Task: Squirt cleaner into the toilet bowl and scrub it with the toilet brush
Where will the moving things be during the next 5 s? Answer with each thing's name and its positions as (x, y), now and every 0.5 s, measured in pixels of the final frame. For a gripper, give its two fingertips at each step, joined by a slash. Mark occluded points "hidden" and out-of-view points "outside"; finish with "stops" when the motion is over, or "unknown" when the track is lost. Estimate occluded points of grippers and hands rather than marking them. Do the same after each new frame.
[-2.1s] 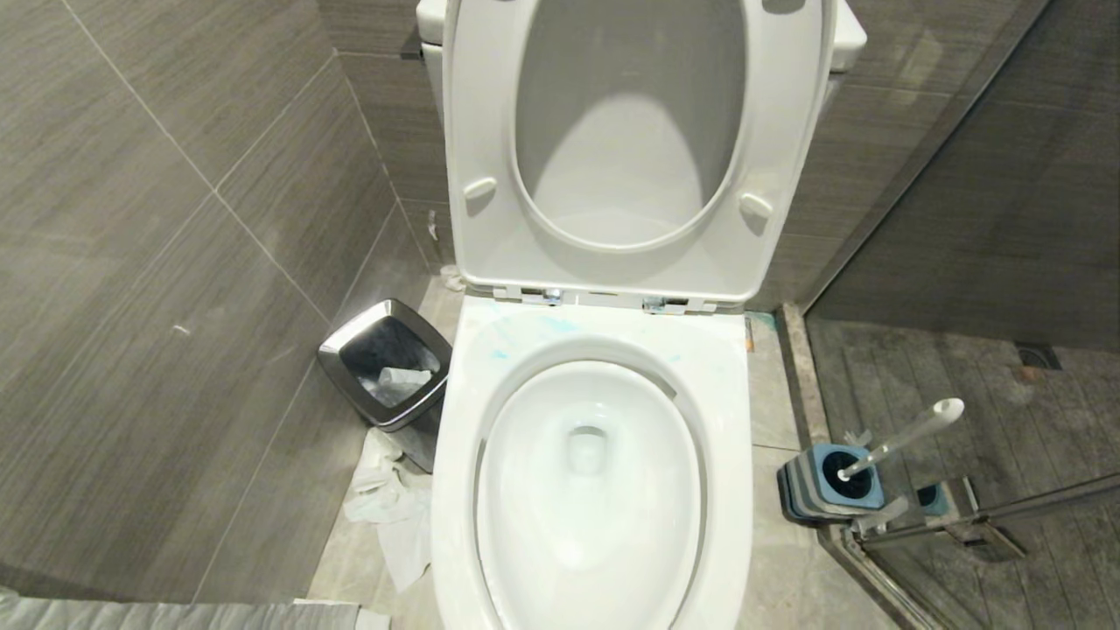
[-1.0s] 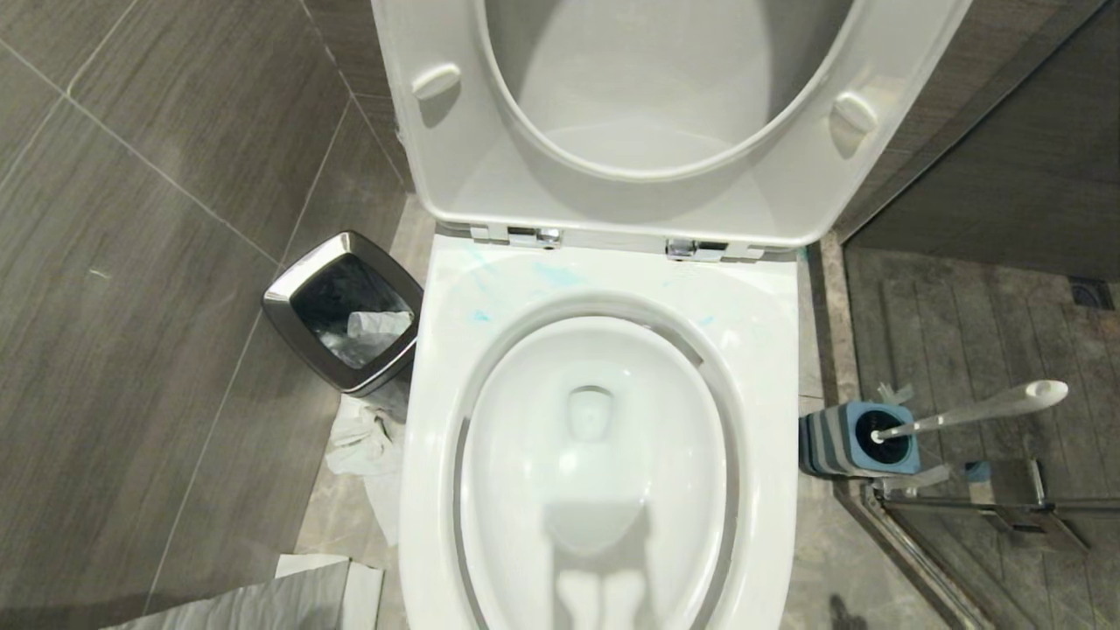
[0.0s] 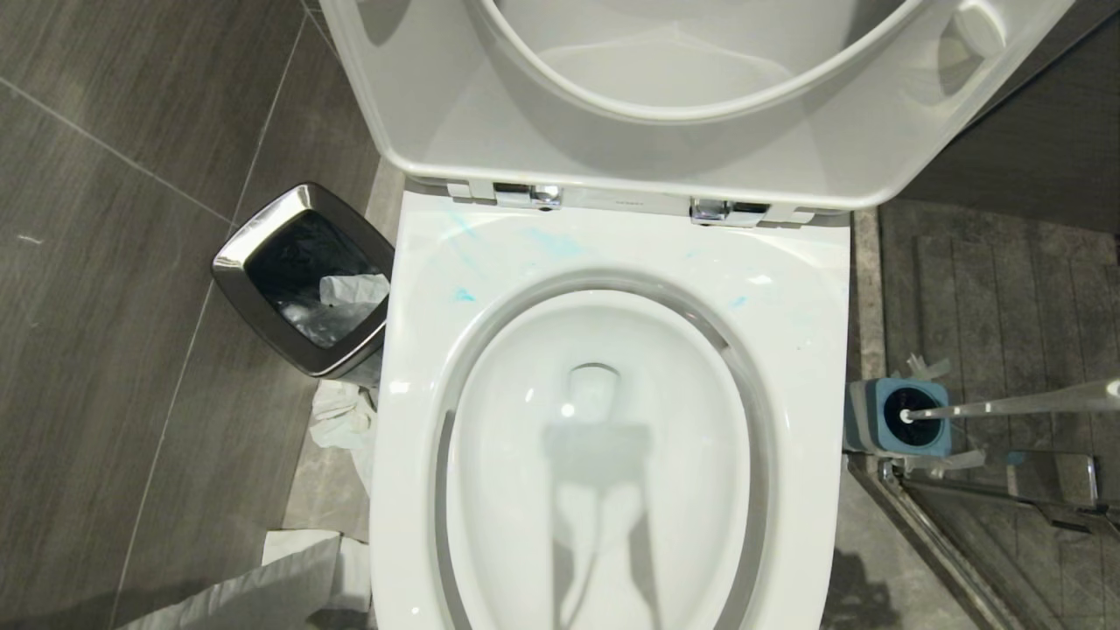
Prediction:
robot's right gripper: outside outside outside outside outside outside outside outside (953, 446)/(955, 446) (894, 416)/(896, 416) (848, 425)/(850, 425)

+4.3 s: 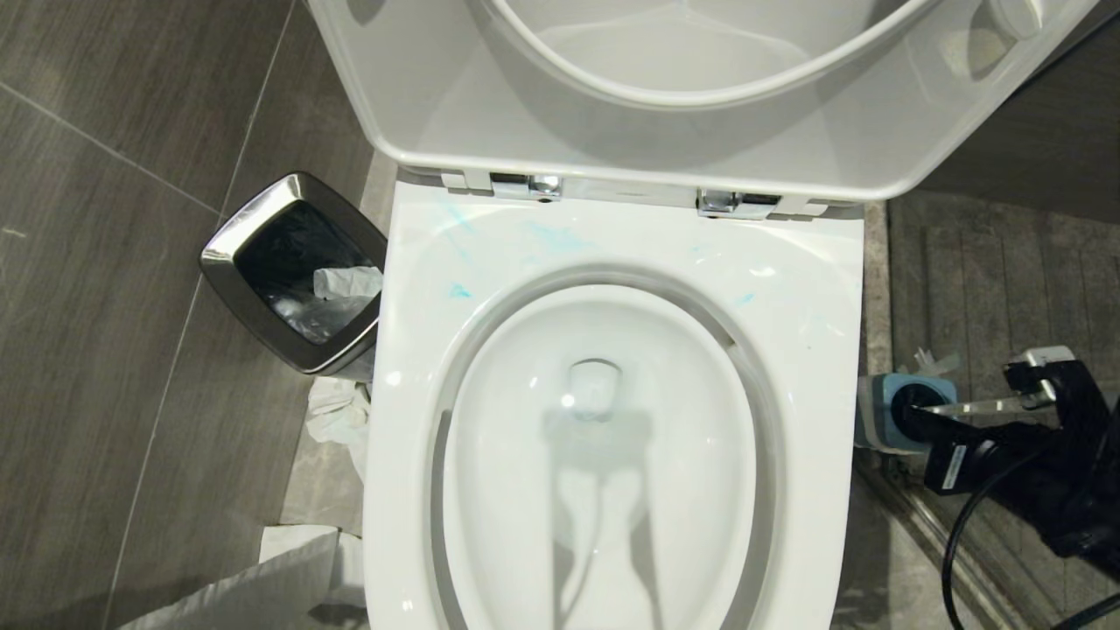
robot's right gripper: (907, 418)/(909, 418) (864, 429)/(865, 429) (815, 417)/(848, 415) (791, 398)/(853, 397) (763, 351)/(829, 354) (735, 321)/(799, 326) (725, 303)/(791, 304) (732, 287)/(799, 289) (730, 272)/(798, 274) (727, 266)/(795, 265) (726, 265)/(794, 263)

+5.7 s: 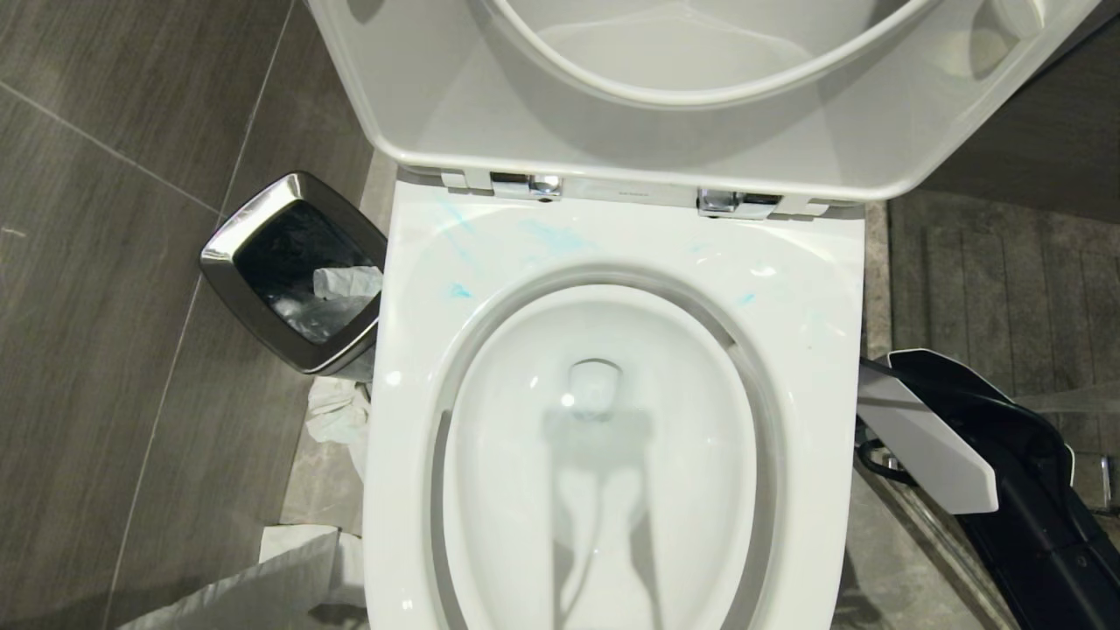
white cleaner bottle with orange cap: hidden hidden (861, 273) (956, 267) (1051, 261) (1104, 331) hidden hidden hidden (1113, 390) (1109, 397)
robot's right gripper: (742, 254)/(778, 252) (769, 245)/(805, 246) (821, 234)/(864, 234) (927, 214)/(988, 213) outside outside outside outside outside outside outside

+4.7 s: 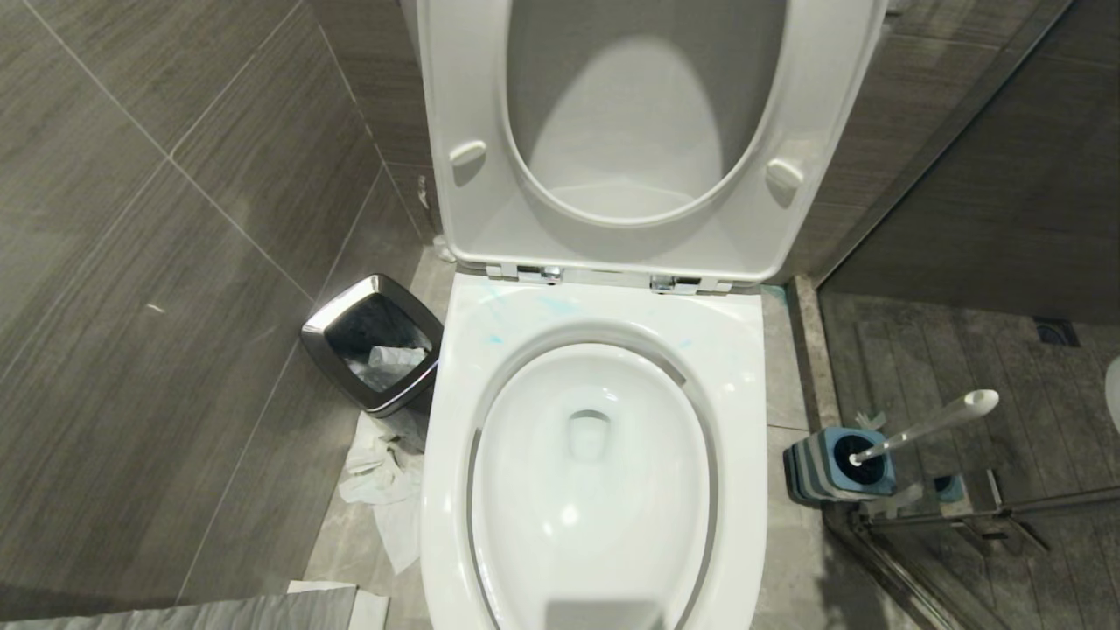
white cleaner bottle with orange cap: (1113, 390) (1107, 400) (1101, 409) (1068, 329) (973, 257) (855, 263) (805, 277) (798, 265) (792, 246) (828, 203) (828, 186)
robot's right gripper: outside outside outside outside (923, 240)/(1004, 204) (790, 276)/(855, 235) (757, 305)/(802, 257) (738, 275)/(768, 222) (738, 273)/(739, 221) (765, 245)/(747, 197) (756, 236)/(728, 193)

